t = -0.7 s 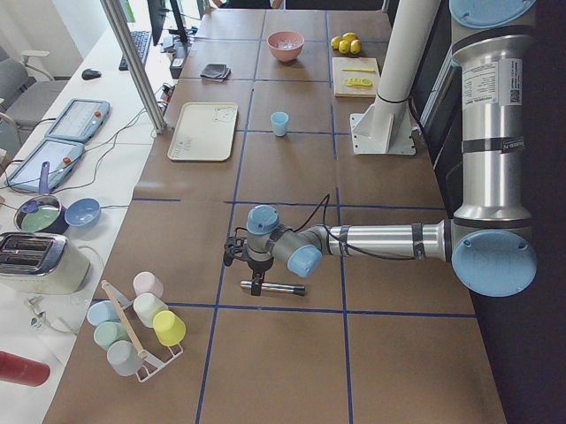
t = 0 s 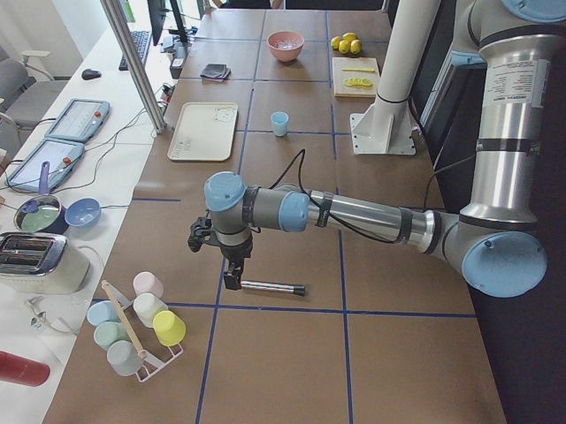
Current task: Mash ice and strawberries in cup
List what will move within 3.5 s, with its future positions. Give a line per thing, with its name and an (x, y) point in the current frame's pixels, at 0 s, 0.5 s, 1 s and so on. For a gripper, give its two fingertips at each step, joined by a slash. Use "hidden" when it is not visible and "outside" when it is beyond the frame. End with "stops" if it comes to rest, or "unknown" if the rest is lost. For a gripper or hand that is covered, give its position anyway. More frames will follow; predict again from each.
robot's left gripper: (238, 286)/(247, 258) (244, 302)/(250, 269) (251, 309)/(256, 276) stops

